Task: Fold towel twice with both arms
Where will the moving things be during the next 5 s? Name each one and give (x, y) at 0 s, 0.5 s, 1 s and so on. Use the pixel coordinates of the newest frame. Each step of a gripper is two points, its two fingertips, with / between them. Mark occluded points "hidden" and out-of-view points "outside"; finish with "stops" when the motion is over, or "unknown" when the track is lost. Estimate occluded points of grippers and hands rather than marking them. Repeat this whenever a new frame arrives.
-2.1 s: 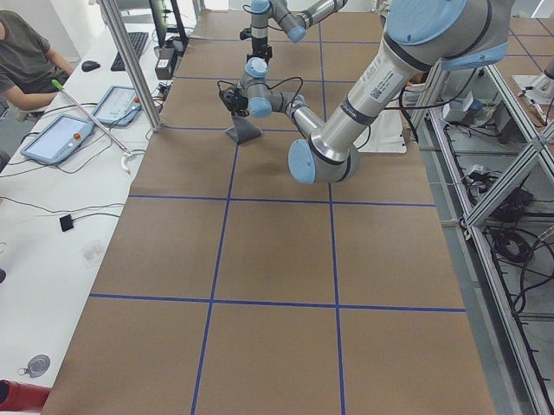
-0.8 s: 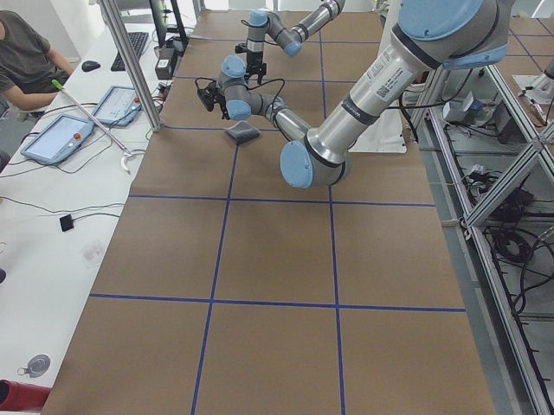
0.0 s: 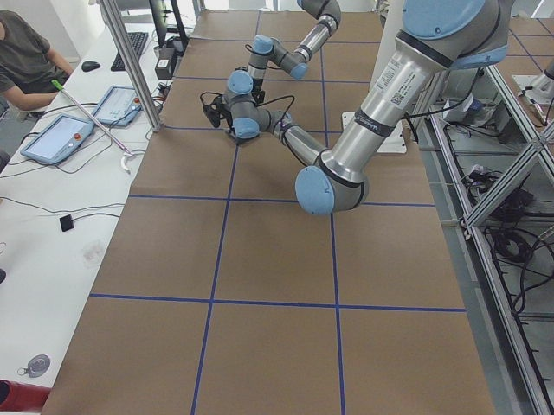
robot's right gripper: (239, 113)/(254, 112) (240, 121)/(251, 120) (238, 122)/(247, 120) (234, 119)/(242, 118) stops

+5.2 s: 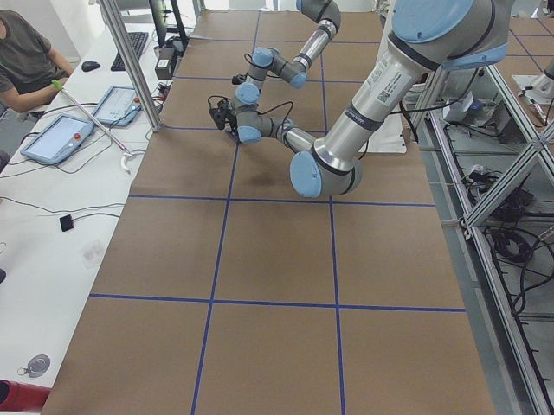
robot's left gripper: (231, 131)/(221, 114) (234, 135)/(224, 118) (235, 138)/(226, 121) (235, 140)/(226, 124) (235, 141)/(225, 124) (235, 141)/(225, 124) (232, 135)/(222, 117) (236, 133)/(226, 116) (237, 138)/(227, 122) (235, 135)/(225, 118) (232, 130)/(222, 113)
robot's right gripper: (242, 122)/(242, 122) (242, 121)/(242, 121) (241, 121)/(242, 121) (241, 121)/(241, 121) (241, 120)/(241, 120) (237, 119)/(243, 118) (232, 108)/(246, 106) (231, 95)/(244, 94) stops

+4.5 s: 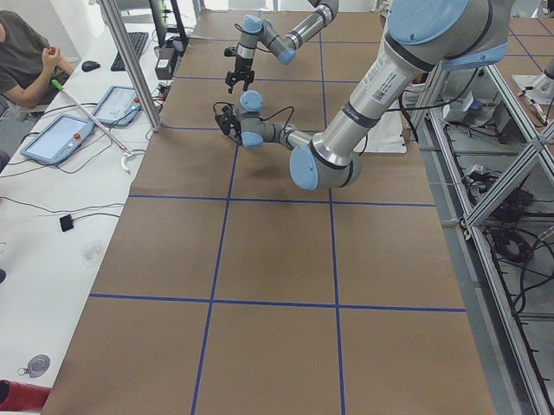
robot's left gripper: (235, 135)/(225, 118) (232, 130)/(222, 113) (228, 129)/(218, 113) (227, 129)/(217, 113) (223, 118)/(213, 101) (216, 120)/(206, 101) (208, 171)/(208, 151) (205, 219)/(214, 201) (214, 236)/(224, 213) (230, 246)/(238, 219) (235, 258)/(242, 231)
robot's right gripper: (230, 93)/(244, 91) (231, 93)/(244, 91) (231, 92)/(245, 90) (232, 91)/(245, 89) (229, 84)/(243, 82) (228, 67)/(240, 65) (235, 53)/(242, 48) (247, 40)/(250, 33) (254, 24)/(255, 16) (255, 18)/(256, 11) (256, 17)/(256, 10)

